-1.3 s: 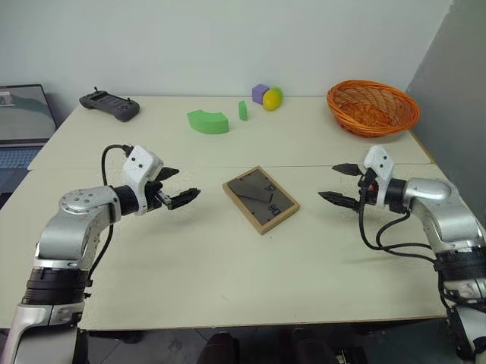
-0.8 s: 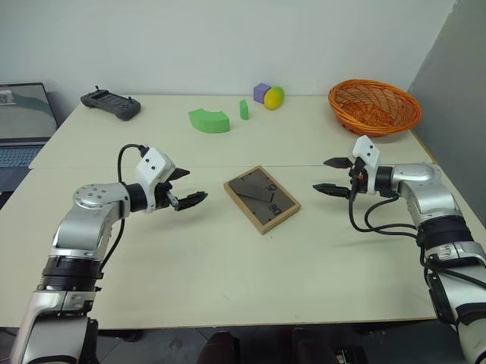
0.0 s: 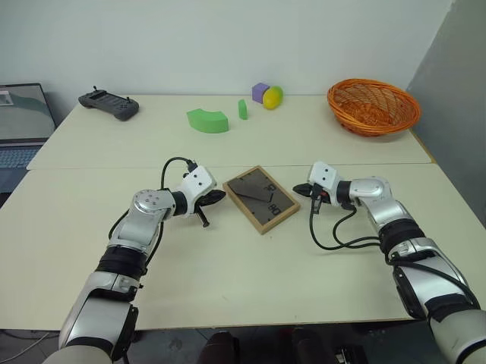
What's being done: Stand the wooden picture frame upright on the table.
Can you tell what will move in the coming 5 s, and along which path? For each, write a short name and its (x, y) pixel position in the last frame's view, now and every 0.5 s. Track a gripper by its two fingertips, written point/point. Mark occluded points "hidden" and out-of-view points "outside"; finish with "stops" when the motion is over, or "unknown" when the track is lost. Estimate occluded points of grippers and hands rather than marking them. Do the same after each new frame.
wooden picture frame: (261, 199) (261, 200) (260, 200) (258, 201) (252, 205) (256, 211) (256, 216) (256, 221) (252, 220) (246, 219) (246, 208)
left gripper: (225, 193)/(226, 195) (229, 190)/(229, 192) (230, 188)/(230, 190) (229, 188)/(230, 190) (227, 203)/(228, 206) (228, 222)/(229, 224) (223, 224)/(224, 223) (219, 228)/(223, 225) (224, 235)/(231, 230) (233, 238)/(241, 234) (235, 229)/(241, 226)
right gripper: (293, 188)/(292, 190) (276, 202)/(275, 204) (279, 204)/(279, 206) (283, 203)/(283, 206) (283, 204)/(283, 206) (283, 219)/(283, 221) (285, 216)/(285, 217) (287, 213)/(286, 215) (282, 216)/(281, 217) (275, 219)/(274, 221) (270, 204)/(267, 209)

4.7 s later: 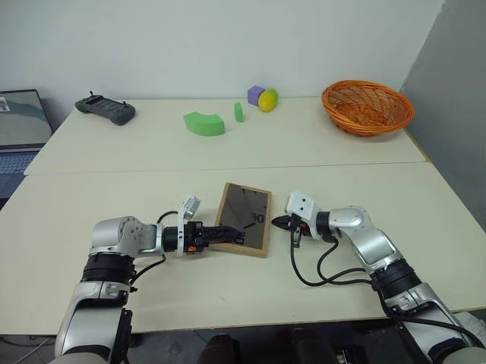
wooden picture frame: (243, 219) (248, 197) (255, 168) (254, 167) (251, 174) (260, 184) (264, 186) (273, 187) (268, 181) (262, 175) (262, 172)
left gripper: (236, 240)/(245, 235) (238, 220)/(244, 216) (246, 196)/(251, 192) (243, 195)/(248, 190) (240, 200)/(245, 195) (247, 209)/(253, 204) (250, 209)/(257, 204) (213, 190)/(219, 183) (213, 185)/(227, 189) (213, 181)/(235, 195) (210, 181)/(235, 198)
right gripper: (272, 221)/(271, 222) (267, 188)/(261, 195) (259, 147)/(247, 162) (260, 156)/(253, 180) (300, 157)/(291, 188) (275, 155)/(279, 183) (274, 156)/(283, 171) (283, 164)/(289, 178) (272, 181)/(279, 185) (260, 199)/(268, 191) (259, 209)/(267, 195)

